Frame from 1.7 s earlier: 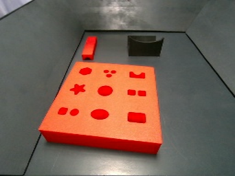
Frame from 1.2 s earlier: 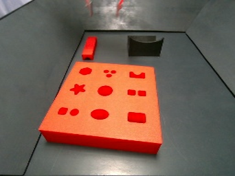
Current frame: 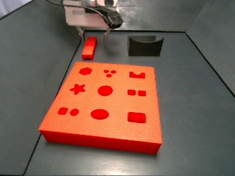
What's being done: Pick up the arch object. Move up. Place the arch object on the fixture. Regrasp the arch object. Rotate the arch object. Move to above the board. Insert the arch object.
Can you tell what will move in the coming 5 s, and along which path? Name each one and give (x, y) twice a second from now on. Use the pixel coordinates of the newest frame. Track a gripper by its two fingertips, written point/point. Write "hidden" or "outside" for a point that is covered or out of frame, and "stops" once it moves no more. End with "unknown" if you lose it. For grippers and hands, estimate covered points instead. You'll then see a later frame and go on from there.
red arch block: (90, 48) (90, 47) (91, 47) (90, 46) (90, 41) (89, 28) (87, 12) (88, 4) (100, 9) (112, 12) (127, 4)
gripper: (105, 43)/(86, 42) (105, 44)/(86, 43) (99, 43)/(91, 43) (98, 41)/(90, 41) (99, 36)/(90, 36) (98, 24)/(89, 24) (97, 11)/(87, 10) (99, 1)/(88, 1) (110, 6)/(100, 6) (121, 9)/(111, 9) (132, 7)/(122, 8)

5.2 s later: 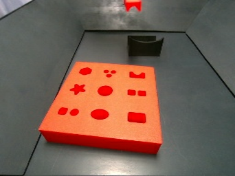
red arch block: (133, 0) (144, 0) (151, 0) (149, 21) (148, 34) (147, 38) stops
gripper: (137, 4)/(126, 5) (146, 2)/(136, 2) (151, 10)/(141, 10) (149, 31)/(140, 31) (149, 45)/(140, 45) (155, 46)/(135, 45) (158, 32)/(137, 31) (162, 18)/(139, 18) (171, 0)/outside outside outside

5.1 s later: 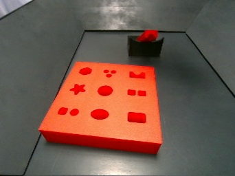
red arch block: (147, 39) (147, 39) (147, 39) (147, 39) (147, 39) (147, 38) (147, 38) (144, 36) (138, 16) hidden hidden
gripper: outside outside outside outside outside (164, 15)/(139, 15) (161, 32)/(137, 33) (152, 35)/(141, 35) (144, 17)/(133, 17) outside outside

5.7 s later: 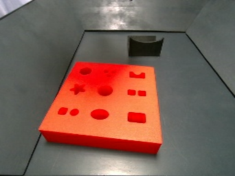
red arch block: hidden hidden (108, 0) (106, 1) (105, 1) (104, 1) (104, 1) (104, 1) (104, 1) (104, 1) (103, 8)

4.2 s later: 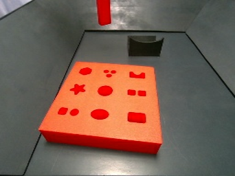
red arch block: (104, 1) (104, 1) (103, 13) (103, 26) (103, 33) stops
gripper: outside outside outside (98, 13)/(109, 13) (93, 24)/(117, 24) (91, 7)/(117, 7) (90, 2)/(116, 1) (91, 3)/outside (94, 4)/outside (98, 5)/outside (103, 5)/outside

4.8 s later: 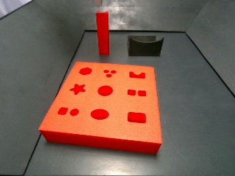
red arch block: (103, 33) (103, 33) (103, 33) (103, 33) (103, 33) (103, 33) (101, 28) (99, 23) (97, 17) (96, 9) (94, 0)
gripper: (101, 5)/outside (105, 5)/outside (110, 4)/outside (113, 3)/outside (115, 2)/(91, 1) (116, 2)/(90, 2) (115, 18)/(91, 18) (109, 23)/(98, 23) (103, 5)/(91, 6) outside outside

